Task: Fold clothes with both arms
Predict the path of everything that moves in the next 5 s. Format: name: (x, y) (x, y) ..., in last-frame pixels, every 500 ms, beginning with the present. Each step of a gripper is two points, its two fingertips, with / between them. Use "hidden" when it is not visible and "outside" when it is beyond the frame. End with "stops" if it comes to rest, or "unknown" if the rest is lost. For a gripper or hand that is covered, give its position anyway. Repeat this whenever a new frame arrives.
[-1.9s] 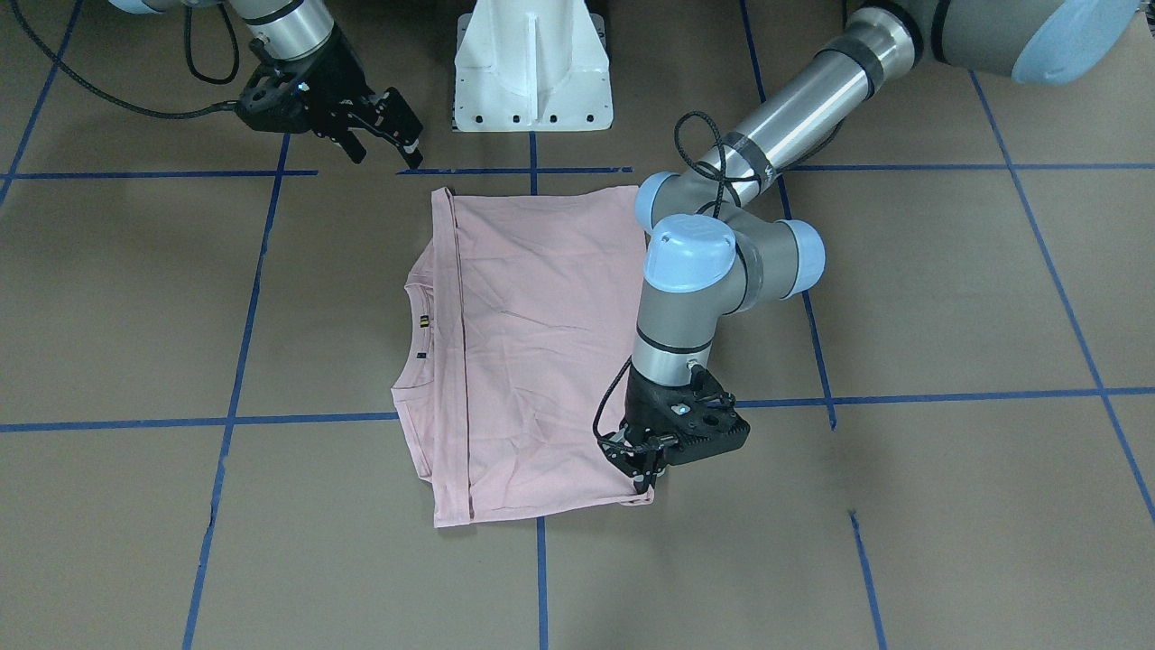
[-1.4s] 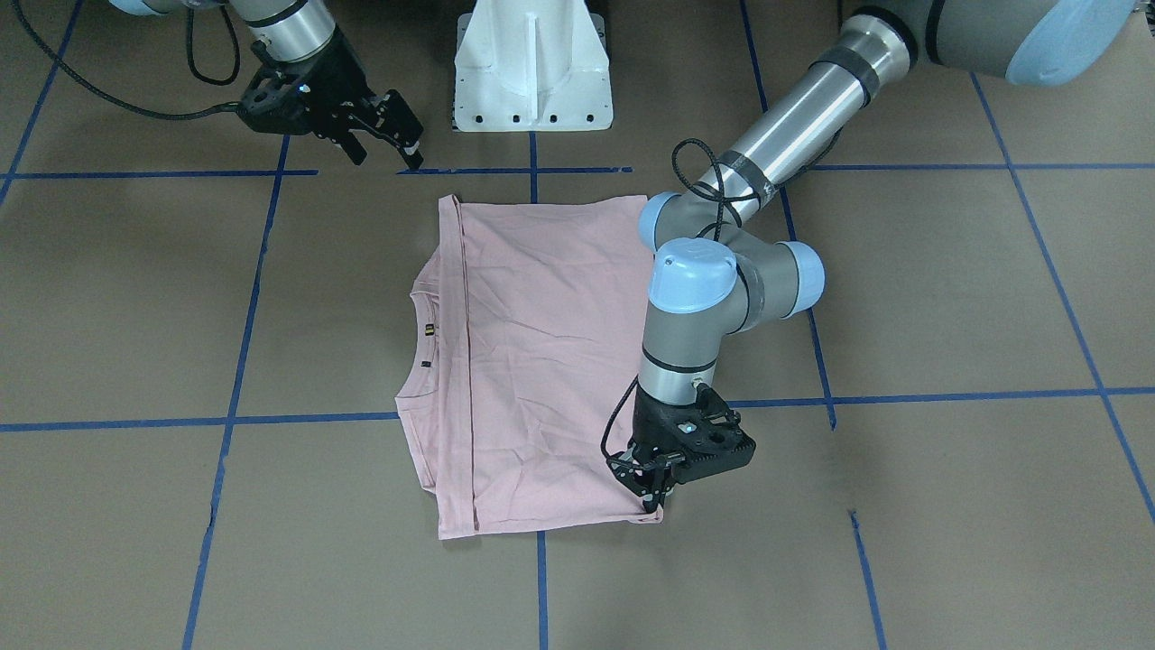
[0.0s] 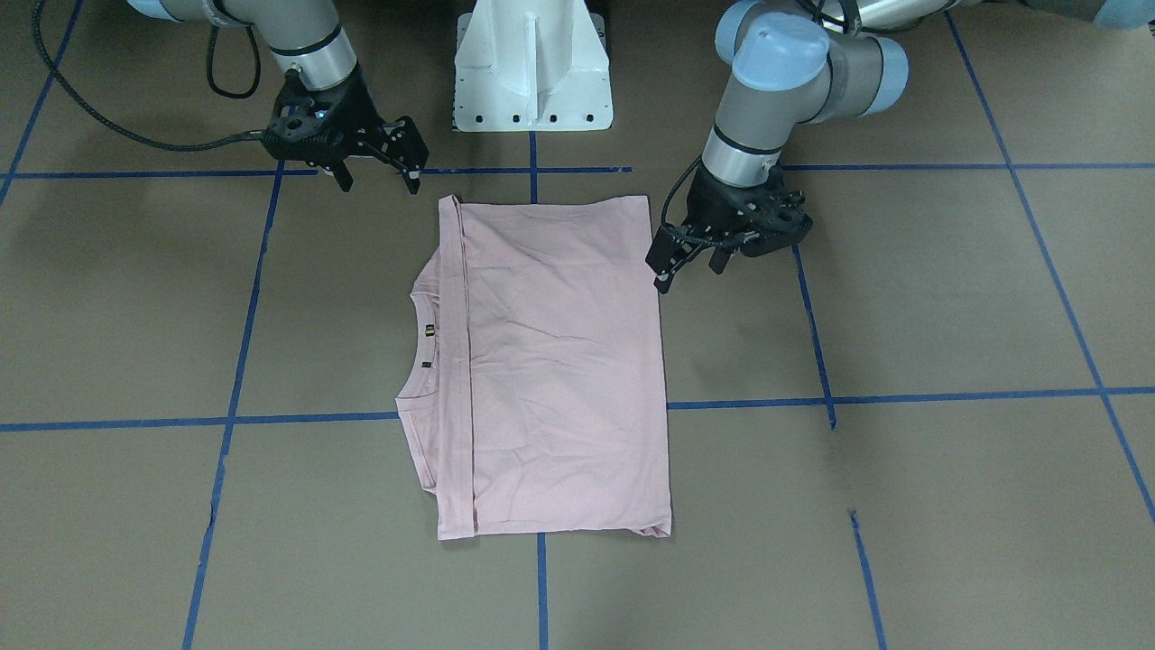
robot's left gripper: (711, 277)/(660, 295) (675, 203)/(632, 225) (662, 186)/(622, 210) (658, 187)/(620, 210) (655, 192)/(622, 212) (645, 199)/(621, 214) (636, 210)/(630, 213) stops
robot's right gripper: (415, 193)/(352, 192) (412, 208)/(346, 206) (406, 216)/(339, 213) (407, 216)/(340, 213) (406, 216)/(339, 213) (403, 217)/(336, 214) (401, 219)/(335, 215) (403, 218)/(336, 214) (428, 206)/(367, 196) (475, 228)/(421, 210) (483, 245)/(431, 223)

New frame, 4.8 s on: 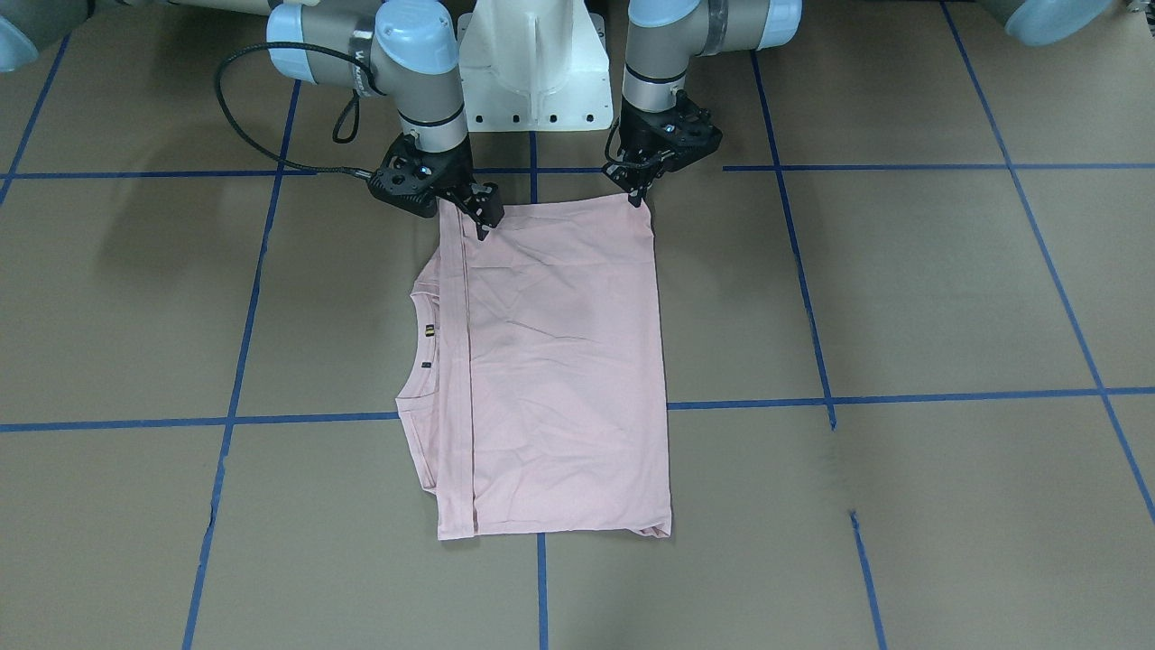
pink shirt: (543, 365) (543, 365) (543, 365) (543, 365) (542, 363) (539, 361) (539, 348) (540, 325) (540, 297) (537, 272) (536, 290)
robot's left gripper: (636, 205)/(635, 205) (635, 205)/(634, 206) (635, 206)/(634, 206) (636, 206)/(635, 207) (636, 207)/(635, 207) (636, 207)/(635, 208) (635, 201)/(634, 202) (626, 161)/(625, 161) (624, 113)/(623, 113) (619, 113)/(618, 114) (617, 169)/(616, 169)
robot's right gripper: (484, 240)/(431, 220) (484, 245)/(433, 223) (490, 239)/(439, 218) (488, 238)/(441, 218) (482, 236)/(451, 223) (471, 229)/(468, 228) (475, 225)/(472, 224) (466, 198)/(463, 197) (478, 138)/(475, 138) (471, 163)/(468, 162) (465, 198)/(461, 197)

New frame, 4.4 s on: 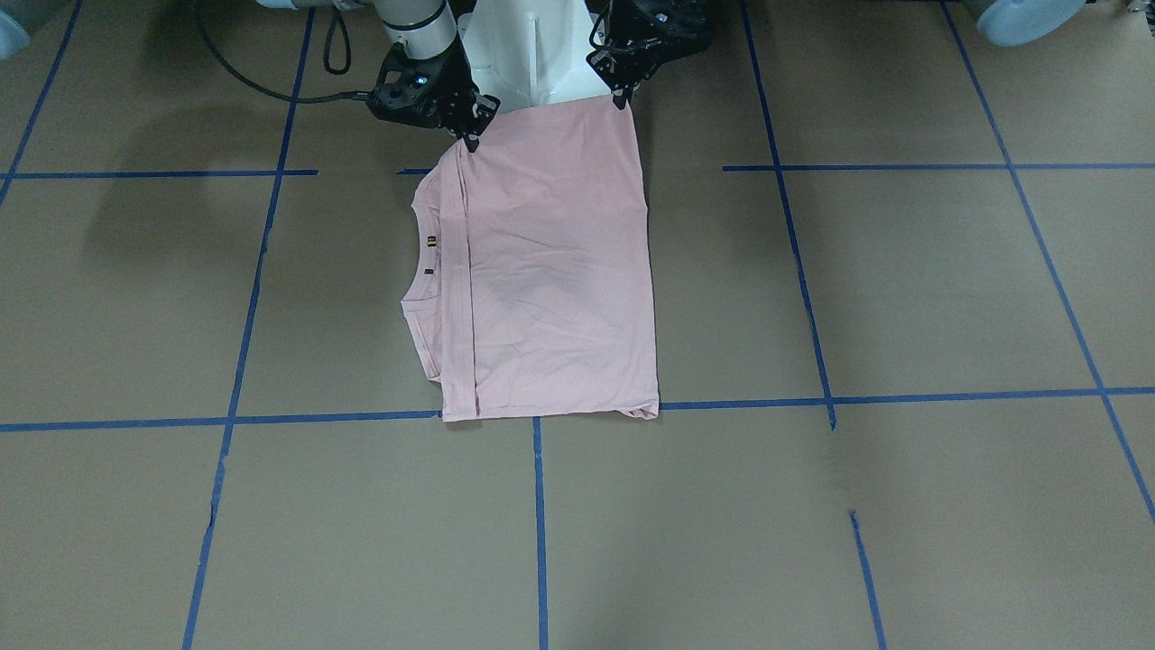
pink shirt: (538, 267) (536, 286) (535, 304) (530, 333) (516, 391) (511, 399) stops
robot's left gripper: (620, 108)/(619, 108) (616, 154)/(615, 154) (622, 191)/(621, 191) (622, 241)/(621, 241) (654, 376)/(634, 388) (693, 397)/(645, 426) (725, 370)/(671, 391) (888, 328)/(819, 339) (1131, 263)/(1039, 260) outside outside
robot's right gripper: (476, 151)/(473, 150) (464, 191)/(460, 190) (470, 220)/(466, 220) (468, 285)/(464, 285) (462, 425)/(457, 423) (475, 505)/(432, 488) (414, 530)/(341, 509) (159, 431)/(57, 434) outside outside outside

